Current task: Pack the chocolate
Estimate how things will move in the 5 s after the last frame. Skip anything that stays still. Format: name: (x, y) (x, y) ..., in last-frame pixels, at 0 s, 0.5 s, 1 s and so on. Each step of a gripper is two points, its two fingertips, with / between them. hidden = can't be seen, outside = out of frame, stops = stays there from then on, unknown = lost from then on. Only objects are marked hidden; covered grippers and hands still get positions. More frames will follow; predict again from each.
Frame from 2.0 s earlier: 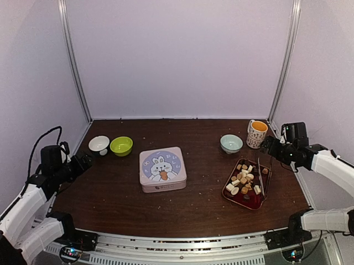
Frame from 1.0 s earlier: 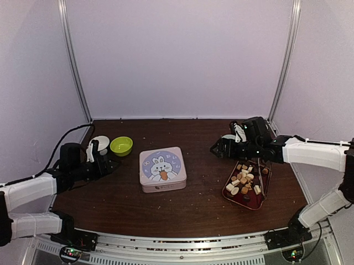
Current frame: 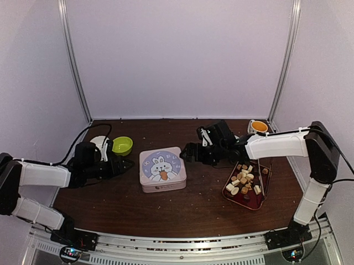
pink tin lid with rabbit picture: (162, 166) (162, 166) (163, 166) (167, 165) (170, 166) (170, 166) (170, 166) (170, 166) (170, 166) (170, 165) (169, 163)
pink tin box with white dividers: (163, 171) (163, 171) (163, 171) (167, 170) (170, 170) stops
robot's left gripper: (123, 169)/(134, 164) (132, 168)/(141, 164) (142, 170)/(149, 167) (148, 167)/(154, 165) stops
robot's right gripper: (180, 156)/(198, 159) (173, 160)/(188, 164) (173, 164)/(184, 167) (178, 164)/(190, 167) (178, 164)/(192, 166) (178, 161)/(192, 163) (179, 160)/(196, 162) (176, 160)/(194, 163) (178, 164)/(193, 165) (181, 163)/(192, 164) (182, 159)/(192, 160)

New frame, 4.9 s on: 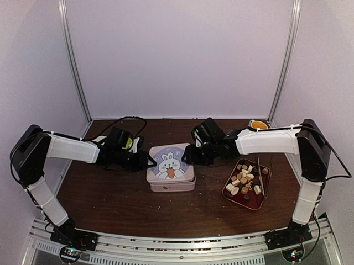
pink tin lid with rabbit picture: (170, 163) (166, 160) (161, 163) (149, 170) (121, 186) (120, 187) stops
robot's left gripper: (150, 167)/(156, 165) (145, 163)/(152, 161) (138, 164)/(143, 162) (140, 165)/(145, 163) (141, 166)/(146, 164) (127, 165)/(137, 163) (142, 169)/(152, 168) (146, 166)/(154, 166) (145, 169)/(152, 170) (140, 166)/(151, 167) (129, 151)/(143, 152)
robot's right gripper: (182, 160)/(192, 161) (181, 158)/(188, 159) (172, 156)/(177, 157) (159, 158)/(164, 160) (157, 161)/(162, 162) (168, 165)/(175, 166) (220, 157)/(229, 158) (251, 158)/(263, 160) (260, 168)/(275, 171) (262, 167)/(278, 170) (260, 172)/(276, 174)

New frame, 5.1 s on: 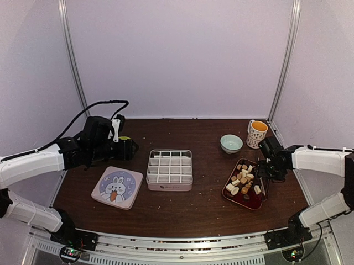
metal tongs: (265, 177) (264, 177) (265, 172) (267, 164) (247, 154) (218, 144) (205, 140) (192, 140) (174, 192) (165, 218) (165, 218)
robot's left gripper: (124, 146)/(138, 147) (119, 144)/(132, 145) (113, 140)/(127, 141) (111, 138)/(125, 138) (123, 140)/(135, 140) (171, 138)/(182, 136) (183, 131)/(190, 127) (188, 124)/(190, 121) (189, 123)/(189, 123) (166, 153)/(176, 167) (165, 186)/(158, 212)
robot's right gripper: (259, 172)/(275, 174) (258, 174)/(271, 176) (259, 174)/(269, 176) (265, 159)/(274, 162) (247, 143)/(253, 146) (215, 145)/(220, 146) (202, 136)/(206, 137) (196, 136)/(199, 137) (196, 140)/(201, 141) (208, 166)/(215, 165) (215, 165)/(222, 164)

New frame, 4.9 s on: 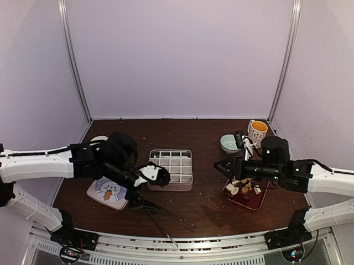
metal tongs: (165, 218) (165, 218) (165, 218) (165, 216) (180, 198) (181, 157) (186, 116) (189, 115) (191, 117) (193, 127) (193, 141)
robot's left gripper: (165, 183)/(159, 209) (163, 200)/(152, 222) (163, 204)/(153, 223) (161, 212)/(158, 219) (177, 195)/(176, 199) (175, 162)/(175, 164) (186, 124)/(186, 125) (187, 124)/(187, 125) (193, 130)/(193, 132) (185, 132)/(190, 145) (178, 117)/(186, 124)
robot's right gripper: (214, 165)/(221, 164) (217, 165)/(224, 164) (219, 164)/(226, 162) (223, 160)/(230, 159) (232, 153)/(239, 152) (239, 148)/(245, 145) (213, 139)/(216, 133) (196, 114)/(198, 111) (193, 107)/(193, 106) (190, 114)/(190, 113) (189, 133)/(189, 132)

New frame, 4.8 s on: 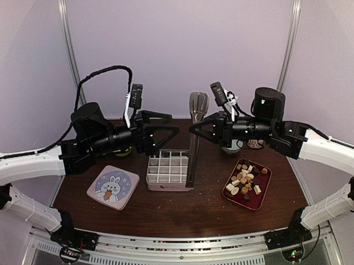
metal tongs: (195, 138) (192, 144) (190, 149) (188, 140) (185, 120) (184, 110) (184, 110) (181, 111) (178, 114) (177, 118) (182, 121)
robot's left gripper: (171, 118)/(178, 129) (184, 116)/(188, 122) (187, 117)/(187, 117) (182, 104)/(182, 104) (167, 83)/(167, 83) (163, 75)/(163, 75) (163, 75)/(163, 75) (161, 74)/(161, 74) (158, 81)/(158, 81) (159, 84)/(159, 84) (160, 84)/(160, 84)
robot's right gripper: (190, 128)/(190, 127) (187, 138)/(186, 136) (183, 142)/(183, 140) (184, 141)/(183, 132) (199, 123)/(196, 118) (200, 128)/(197, 124) (195, 131)/(193, 128) (194, 132)/(193, 130) (192, 133)/(192, 132) (189, 140)/(189, 136) (186, 142)/(187, 140)

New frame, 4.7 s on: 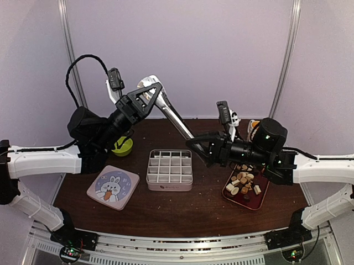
metal tongs: (176, 119) (186, 123) (196, 128) (213, 140) (237, 165) (252, 180) (250, 179) (249, 176) (250, 174) (256, 180) (261, 183)
robot's left gripper: (159, 84)/(159, 84) (160, 85)/(159, 84) (142, 93)/(143, 88) (108, 107)/(122, 107) (104, 125)/(120, 127) (97, 140)/(115, 144) (89, 148)/(109, 151) (79, 160)/(101, 164) (67, 151)/(89, 152) (74, 144)/(96, 146) (80, 153)/(99, 149)
robot's right gripper: (186, 142)/(188, 139) (186, 143)/(186, 141) (194, 143)/(195, 142) (218, 154)/(221, 153) (243, 175)/(246, 174) (252, 189)/(257, 188) (251, 189)/(257, 189) (249, 185)/(255, 185) (252, 184)/(258, 183) (257, 190)/(263, 190) (262, 191)/(268, 192)

